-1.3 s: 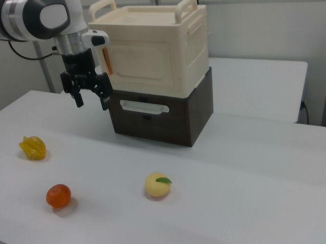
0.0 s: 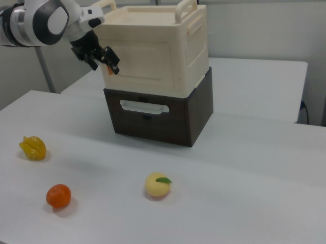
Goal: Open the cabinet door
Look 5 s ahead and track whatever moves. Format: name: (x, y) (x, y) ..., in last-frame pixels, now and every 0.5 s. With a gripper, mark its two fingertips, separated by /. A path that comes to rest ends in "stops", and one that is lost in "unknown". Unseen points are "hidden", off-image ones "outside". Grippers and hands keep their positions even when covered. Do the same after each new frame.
cream cabinet door with orange handle: (137, 64) (137, 64) (137, 64) (137, 64) (137, 64) (136, 64) (135, 65) (135, 66) (134, 67) (133, 69) (134, 73)
gripper: (117, 73)/(97, 69) (120, 60)/(101, 58) (114, 61)/(100, 60) (112, 61)/(104, 61) (109, 61)/(106, 61) (106, 63)/(103, 63) (105, 72)/(98, 72) (102, 57)/(82, 56) (101, 34)/(80, 34) (106, 41)/(86, 40) (104, 52)/(84, 51)

